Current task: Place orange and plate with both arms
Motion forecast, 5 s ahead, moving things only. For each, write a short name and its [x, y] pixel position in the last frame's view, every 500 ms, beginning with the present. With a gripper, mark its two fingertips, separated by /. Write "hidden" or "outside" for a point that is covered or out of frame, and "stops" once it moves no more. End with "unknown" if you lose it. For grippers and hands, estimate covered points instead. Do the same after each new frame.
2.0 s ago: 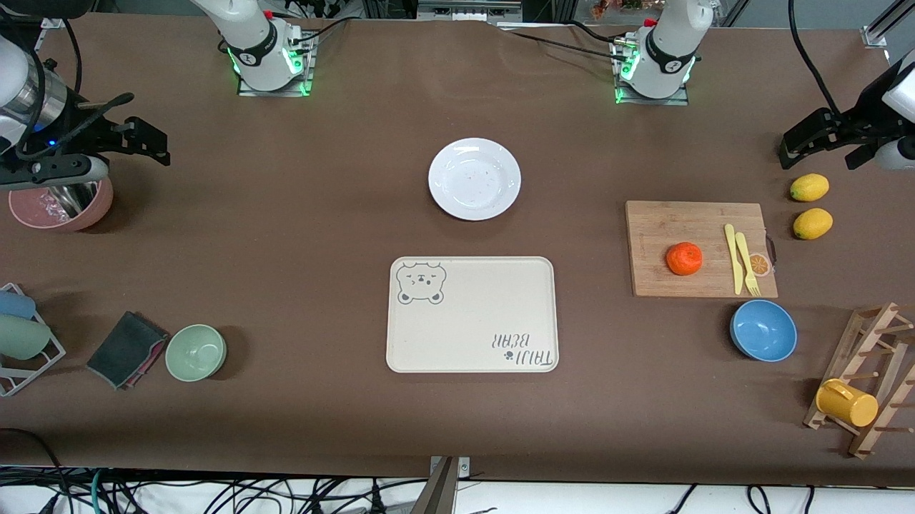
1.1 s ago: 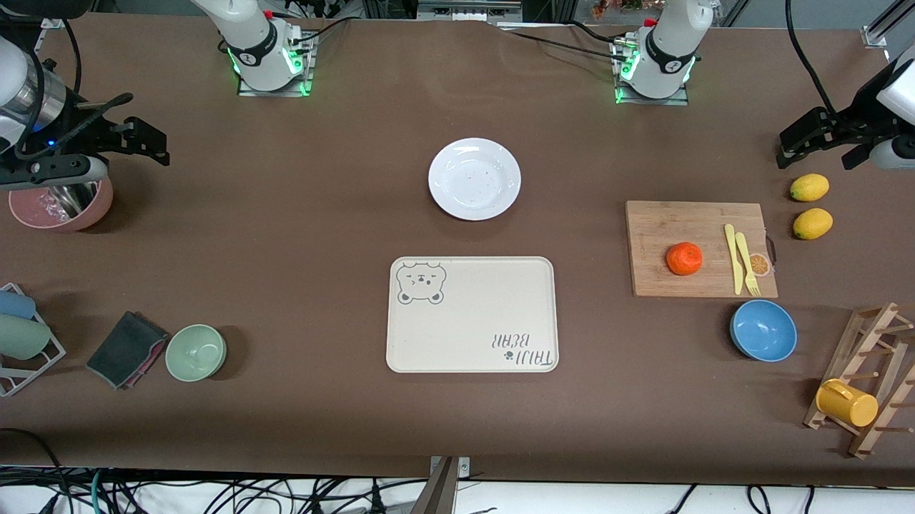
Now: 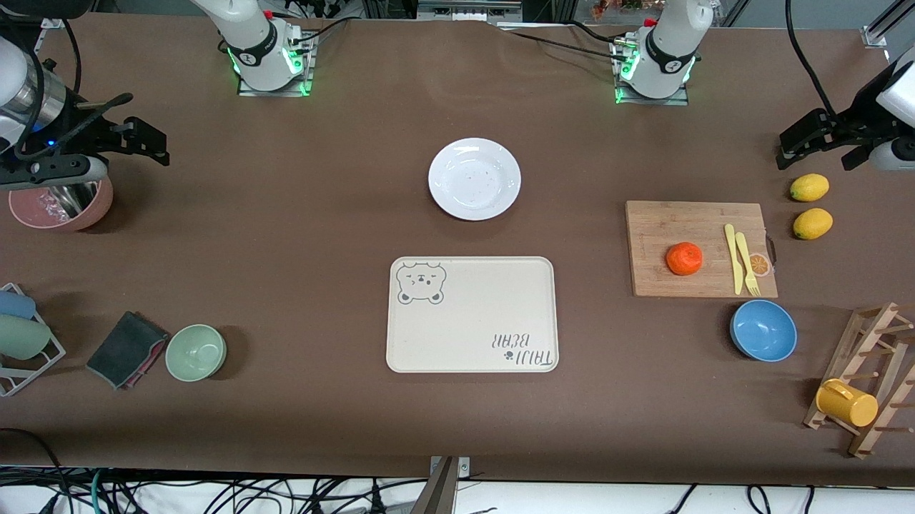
robot's left gripper: [781, 163]/[842, 164] [779, 164]/[839, 165] [783, 165]/[843, 165] [781, 165]/[841, 165] [779, 168]/[839, 169] [775, 174]/[834, 175] [764, 179]/[815, 177] [724, 215]/[769, 214] [684, 241]/[723, 240] [671, 251]/[707, 249] [668, 257]/[704, 256]

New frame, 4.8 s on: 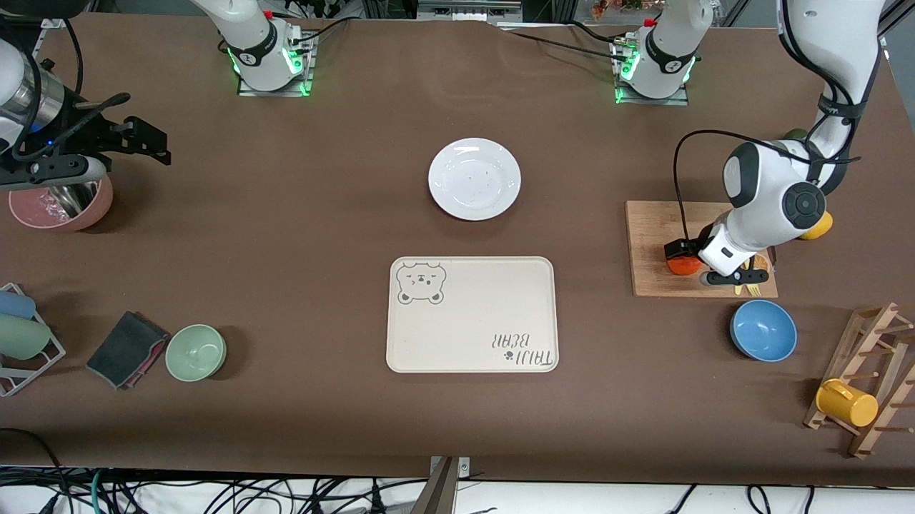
orange: [685, 258] [659, 254] [634, 250] [570, 223] [502, 191] [480, 179] stops
robot's left gripper: [669, 256]/[705, 254] [671, 259]/[698, 258] [651, 258]/[678, 258] [543, 217]/[571, 218] [484, 185]/[511, 186] [468, 176]/[493, 176] [467, 181]/[500, 179] [584, 223]/[619, 214] [677, 201]/[725, 199] [721, 177]/[776, 174] [768, 176]/[823, 168]
robot's right gripper: [113, 166]/[166, 160] [117, 166]/[171, 159] [118, 166]/[172, 159] [115, 166]/[169, 159] [111, 166]/[165, 160] [109, 169]/[163, 163] [109, 170]/[163, 164] [115, 169]/[169, 163] [155, 167]/[209, 156] [239, 165]/[283, 152] [364, 194]/[398, 184]

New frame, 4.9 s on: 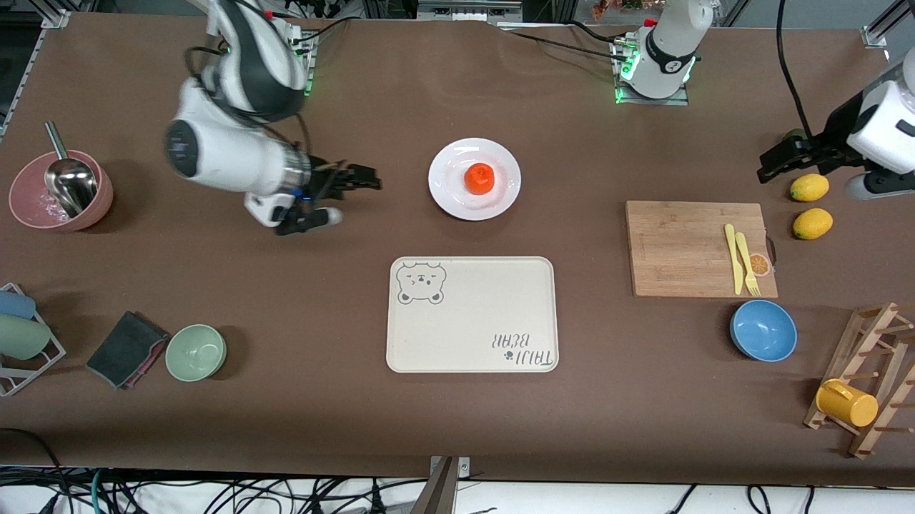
orange: [479, 178] [479, 178] [479, 178] [479, 178] [481, 179] [485, 192] [472, 249] [482, 288] [492, 298] stops
white plate: [475, 178] [475, 178] [475, 178] [475, 178] [476, 180] [479, 197] [463, 254] [472, 292] [482, 302] stops
robot's left gripper: [761, 176]/[816, 169] [773, 174]/[828, 165] [783, 180]/[838, 172] [798, 173]/[855, 167] [804, 169]/[862, 163] [805, 167]/[864, 161] [793, 164]/[852, 159] [790, 163]/[850, 159] [791, 163]/[851, 159] [789, 163]/[849, 159] [784, 162]/[844, 159]
robot's right gripper: [342, 194]/[377, 185] [412, 195]/[439, 182] [419, 204]/[439, 188] [425, 196]/[437, 186] [439, 186]/[443, 182] [448, 198]/[449, 197] [425, 250]/[426, 249] [438, 288]/[439, 288] [453, 288]/[454, 288] [453, 293]/[459, 293] [424, 303]/[453, 291]

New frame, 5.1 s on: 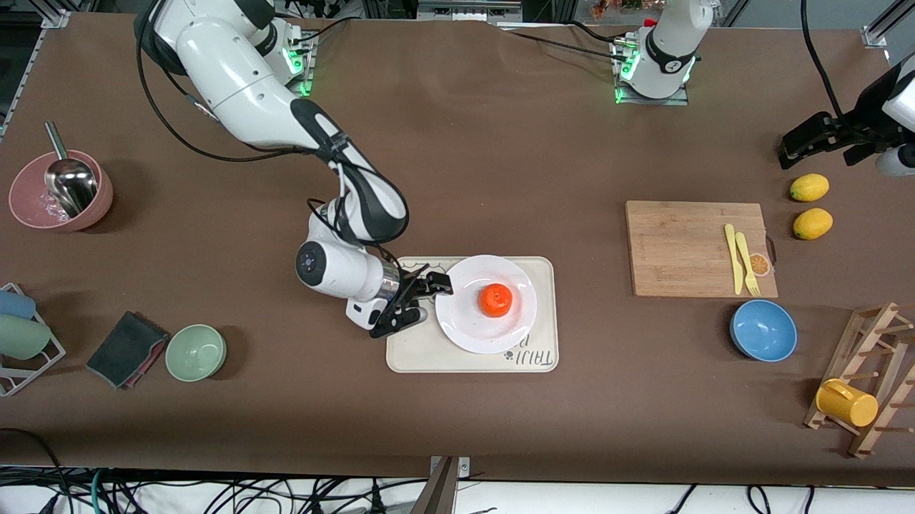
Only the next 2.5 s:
robot's right gripper: [417, 304]/[448, 291] [346, 310]/[384, 292] [231, 274]/[278, 256] [122, 207]/[175, 194] [105, 184]/[159, 184] [81, 160]/[135, 161]

